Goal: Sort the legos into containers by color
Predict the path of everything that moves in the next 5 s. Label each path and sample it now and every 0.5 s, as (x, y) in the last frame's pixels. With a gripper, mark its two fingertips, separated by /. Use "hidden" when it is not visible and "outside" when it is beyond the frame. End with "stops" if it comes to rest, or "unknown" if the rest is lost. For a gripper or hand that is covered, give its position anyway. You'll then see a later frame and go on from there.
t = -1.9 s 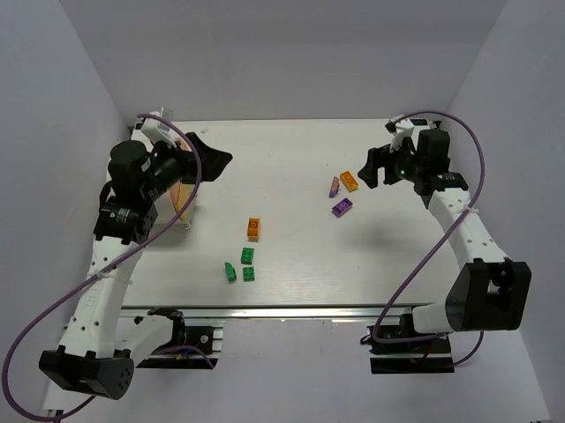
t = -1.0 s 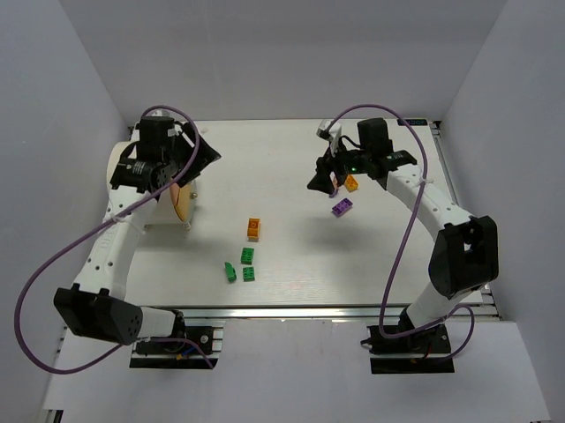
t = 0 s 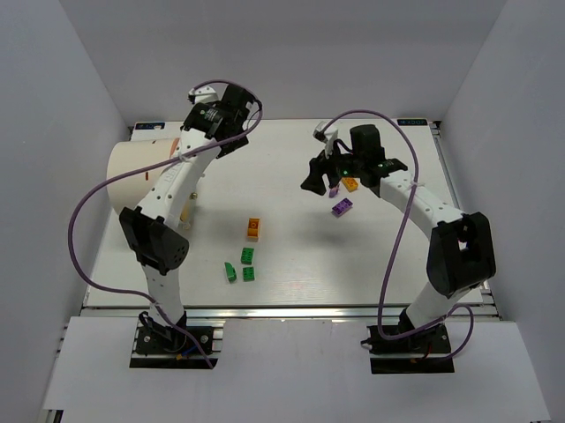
orange drawer: (170, 171) (170, 171) (170, 171) (170, 171) (170, 171) (170, 171) (170, 171) (170, 171) (177, 172) (188, 172) (189, 172)
robot's left gripper: (202, 158)/(229, 146) (173, 132)/(203, 112) (169, 133)/(200, 117) (181, 131)/(212, 118) (184, 133)/(215, 120) (189, 138)/(219, 127) (191, 140)/(221, 129) (192, 141)/(222, 130) (193, 145)/(222, 134) (192, 149)/(220, 138) (200, 156)/(227, 144)
robot's right gripper: (300, 186)/(311, 172) (262, 192)/(262, 176) (205, 164)/(208, 146) (187, 167)/(191, 149) (182, 175)/(184, 158) (181, 173)/(183, 165) (180, 171)/(182, 159) (180, 168)/(181, 161) (190, 168)/(191, 163) (207, 170)/(208, 164) (221, 184)/(224, 161)

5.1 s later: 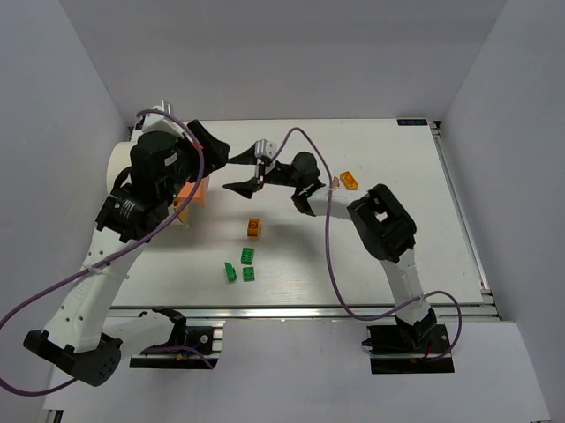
chunky rounded orange lego: (253, 229) (253, 229) (254, 229) (257, 229) (262, 220) hidden hidden (185, 166) stops
rectangular orange lego: (349, 181) (349, 181) (349, 181) (349, 181) (349, 181) (349, 181) (349, 181) (349, 181) (349, 181) (348, 181) (323, 165)
robot's left gripper: (203, 156)/(228, 145) (262, 208)/(276, 206) (242, 229)/(266, 229) (250, 229)/(265, 231) (266, 195)/(277, 195) (203, 127)/(216, 124) (184, 147)/(196, 145) (182, 140)/(195, 137) (203, 130)/(225, 125) (210, 139)/(231, 133) (202, 134)/(223, 129)
robot's right gripper: (223, 184)/(227, 161) (302, 159)/(305, 155) (340, 183)/(356, 173) (349, 184)/(364, 174) (357, 182)/(360, 180) (354, 184)/(356, 183) (353, 185)/(358, 181) (351, 181)/(361, 175) (348, 177)/(364, 168) (346, 185)/(354, 181) (319, 165)/(324, 158)

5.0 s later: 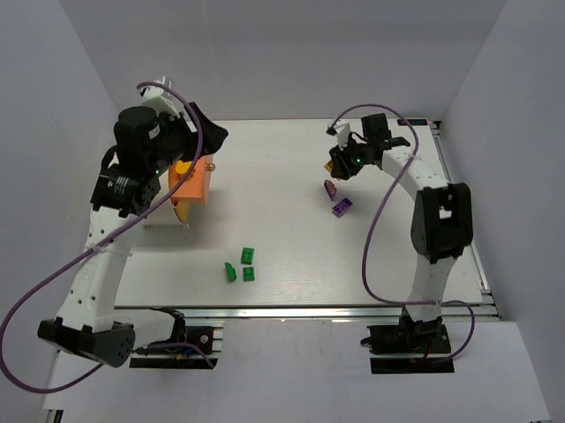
orange drawer: (189, 172) (189, 172) (189, 172) (189, 172) (189, 172) (189, 172) (188, 172) (181, 173) (171, 171) stops
rectangular orange lego: (333, 169) (224, 128) hidden hidden (183, 186) (184, 187) (184, 190) (180, 192) hidden hidden hidden
robot's left gripper: (204, 136)/(226, 131) (187, 131)/(208, 126) (183, 134)/(204, 128) (180, 138)/(201, 131) (183, 143)/(198, 138) (226, 154)/(226, 154) (225, 154)/(227, 154) (204, 163)/(217, 161) (185, 161)/(209, 160) (178, 161)/(203, 161) (194, 162)/(201, 163)
robot's right gripper: (330, 175)/(336, 169) (222, 137)/(225, 128) (178, 149)/(181, 140) (181, 152)/(186, 141) (185, 146)/(187, 141) (275, 118)/(275, 118) (319, 152)/(319, 152) (326, 154)/(326, 154) stops

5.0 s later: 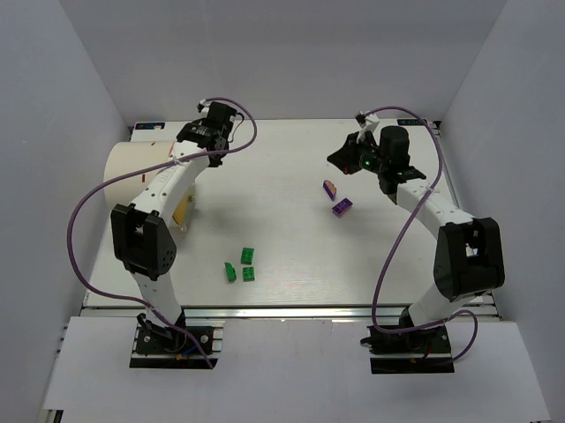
robot's left gripper: (195, 163)/(202, 164) (195, 179)/(205, 181) (191, 176)/(199, 179) (186, 179)/(194, 182) (186, 182)/(195, 186) (186, 184)/(194, 188) (186, 186)/(192, 188) (185, 186)/(191, 189) (186, 185)/(190, 187) (190, 185)/(190, 185) (193, 180)/(205, 183)
robot's right gripper: (328, 158)/(328, 158) (321, 165)/(321, 165) (321, 165)/(321, 165) (324, 164)/(324, 164) (328, 164)/(328, 164) (331, 163)/(331, 163) (332, 164)/(332, 164) (332, 164)/(332, 164) (333, 164)/(333, 164) (333, 163)/(333, 163) (325, 169)/(325, 169)

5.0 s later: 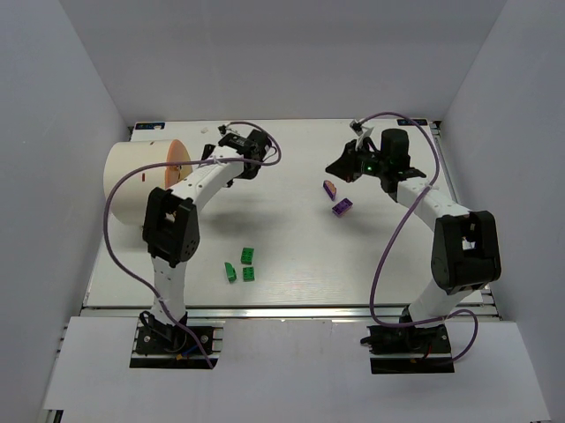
cream cylindrical drawer cabinet: (147, 182) (147, 182) (147, 182) (147, 182) (147, 182) (147, 182) (148, 182) (153, 182) (159, 182) stops
orange drawer: (169, 170) (169, 170) (169, 170) (169, 170) (169, 170) (169, 170) (169, 170) (173, 170) (182, 170) stops
yellow drawer: (177, 187) (177, 187) (177, 187) (177, 187) (177, 187) (177, 187) (177, 187) (184, 186) (198, 184) (202, 184) (202, 184)
robot's left gripper: (193, 180)/(205, 182) (207, 138)/(237, 135) (198, 116)/(231, 110) (199, 116)/(232, 111) (201, 118)/(234, 113) (205, 121)/(238, 117) (205, 123)/(238, 118) (207, 130)/(239, 124) (205, 136)/(236, 130) (205, 140)/(236, 134) (203, 141)/(234, 135)
robot's right gripper: (325, 169)/(325, 169) (273, 189)/(276, 185) (196, 190)/(202, 191) (187, 182)/(194, 184) (187, 181)/(194, 183) (184, 180)/(191, 181) (184, 182)/(187, 182) (196, 182)/(198, 182) (214, 180)/(215, 181) (218, 183)/(220, 183) (219, 183)/(221, 184)

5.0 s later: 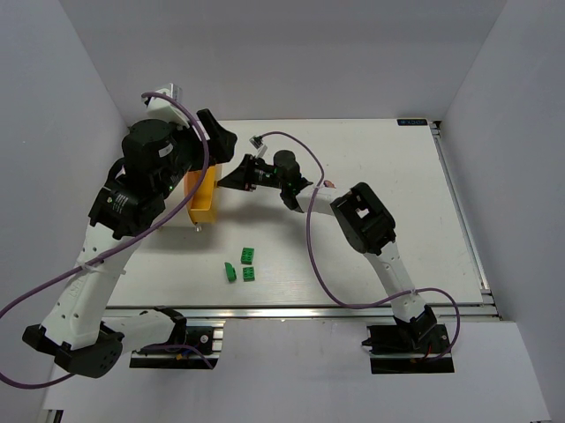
green lego brick: (247, 256) (247, 256) (247, 256) (247, 256) (247, 256) (247, 256) (249, 255) (253, 247) (242, 199) hidden hidden
robot's left gripper: (203, 141)/(234, 135) (202, 142)/(233, 136) (210, 151)/(232, 147) (243, 181)/(252, 179) (256, 220)/(278, 216) (240, 249)/(260, 250) (241, 251)/(257, 253) (246, 249)/(256, 250) (248, 179)/(260, 180) (211, 170)/(222, 172) (194, 178)/(205, 180)
robot's right gripper: (219, 183)/(221, 184) (220, 187)/(223, 188) (234, 194)/(239, 193) (292, 158)/(292, 158) (334, 171)/(349, 166) (339, 182)/(353, 178) (339, 184)/(353, 180) (341, 184)/(354, 180) (343, 183)/(349, 181) stops

